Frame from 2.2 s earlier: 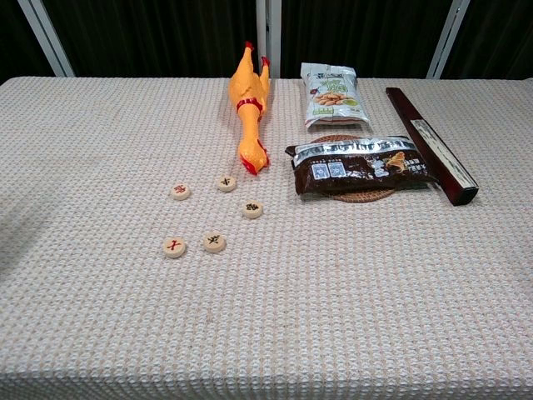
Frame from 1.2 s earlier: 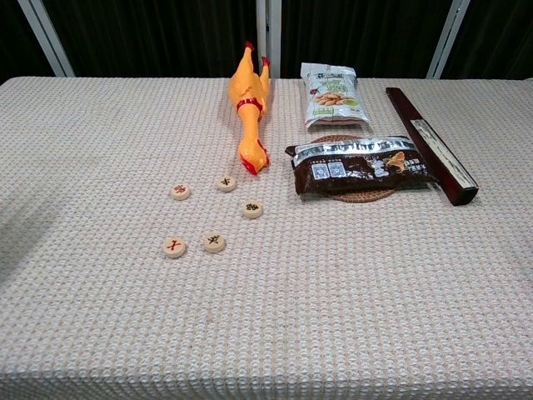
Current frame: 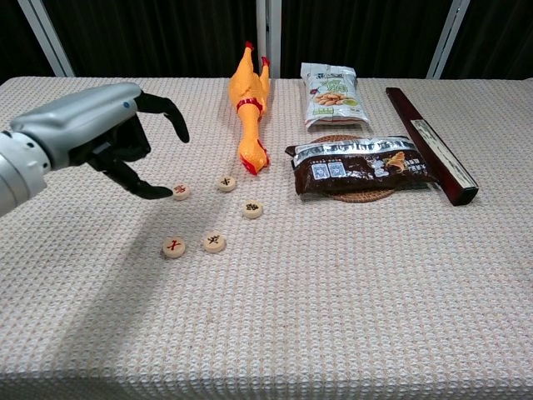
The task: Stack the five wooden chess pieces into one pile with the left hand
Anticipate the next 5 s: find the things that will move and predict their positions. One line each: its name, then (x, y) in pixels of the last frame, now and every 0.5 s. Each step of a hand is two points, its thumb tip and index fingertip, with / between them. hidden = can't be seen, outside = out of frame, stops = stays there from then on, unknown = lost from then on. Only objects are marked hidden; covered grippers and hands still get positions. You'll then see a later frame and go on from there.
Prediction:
wooden chess piece with black character: (227, 183) (227, 183) (227, 183) (227, 183) (227, 183) (227, 183) (216, 177) (197, 176) (177, 182) (182, 188) (180, 188)
grey robot hand with black fingers: (171, 193)/(187, 140) (202, 197)/(212, 155) (214, 198)/(221, 163) (221, 195)/(225, 169) (227, 193)/(228, 173) (227, 193)/(229, 175) (217, 186)/(218, 169) (198, 185)/(199, 168) (178, 191)/(180, 173) (182, 197)/(184, 178) (179, 197)/(182, 180)

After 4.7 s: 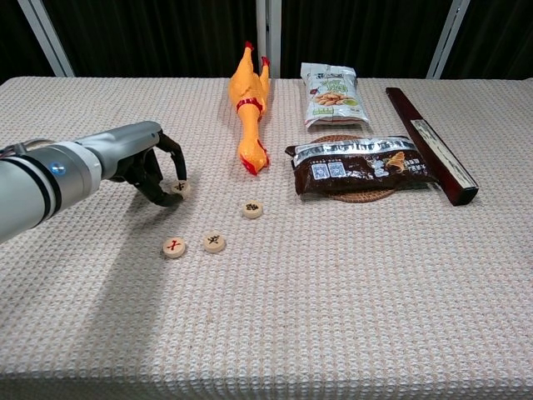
wooden chess piece with black character: (252, 209) (252, 209) (252, 209) (252, 209) (252, 209) (252, 209) (253, 210) (211, 179) (180, 175) (176, 182) (178, 182)
grey robot hand with black fingers: (182, 198)/(182, 180) (177, 197)/(181, 179) (183, 189)/(191, 167) (229, 203)/(236, 182) (252, 216)/(259, 195) (248, 219)/(253, 200) (249, 218)/(252, 201) (207, 187)/(210, 169) (177, 184)/(179, 166) (172, 191)/(174, 174) (174, 191)/(177, 174)

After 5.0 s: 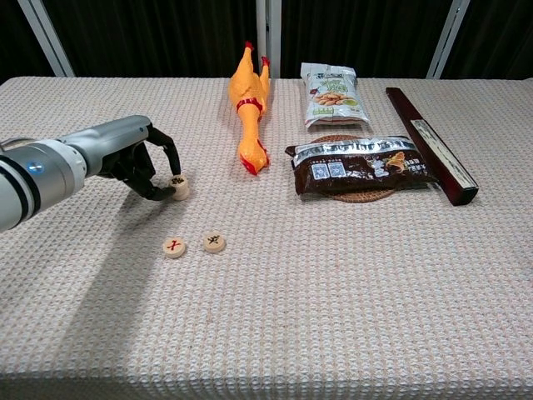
wooden chess piece with red character: (174, 247) (174, 247) (174, 247) (174, 247) (174, 248) (174, 248) (173, 249) (166, 218) (169, 182) (172, 174) (173, 174)
grey robot hand with black fingers: (174, 191)/(177, 174) (170, 190)/(177, 172) (164, 190)/(174, 168) (156, 251)/(167, 226) (161, 258)/(172, 234) (168, 261)/(177, 239) (173, 261)/(178, 239) (167, 230)/(171, 209) (171, 192)/(174, 173) (173, 183)/(175, 164) (174, 182)/(176, 165)

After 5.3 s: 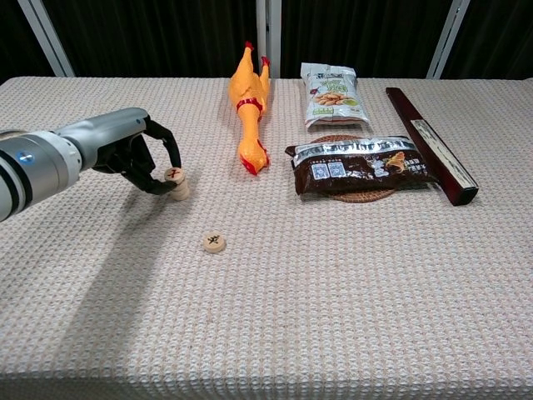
wooden chess piece with black character: (214, 242) (214, 242) (214, 242) (214, 242) (214, 242) (214, 242) (214, 242) (213, 244) (191, 202) (175, 165) (174, 157)
grey robot hand with black fingers: (176, 184)/(177, 168) (177, 185)/(178, 167) (176, 187)/(179, 168) (174, 182)/(182, 159) (191, 216)/(203, 188) (205, 248)/(216, 222) (209, 255)/(219, 231) (210, 255)/(217, 234) (190, 213)/(195, 192) (174, 176)/(179, 155) (172, 167)/(177, 149)

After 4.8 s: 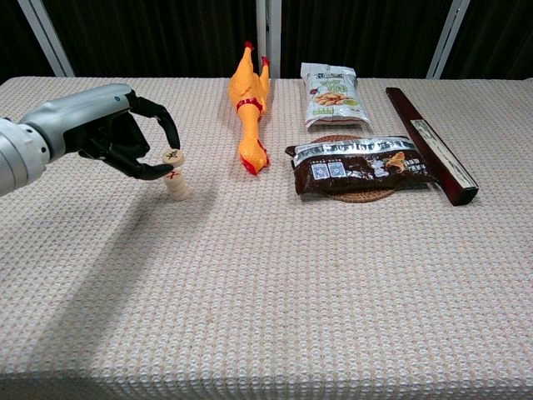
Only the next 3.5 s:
wooden chess piece with black character: (173, 157) (174, 157) (168, 168) (171, 171) stops
grey robot hand with black fingers: (172, 168)/(177, 148) (172, 167)/(177, 149) (166, 177)/(170, 159) (170, 181)/(173, 163) (169, 180)/(173, 163) (168, 181)/(178, 160) (149, 167)/(166, 128) outside

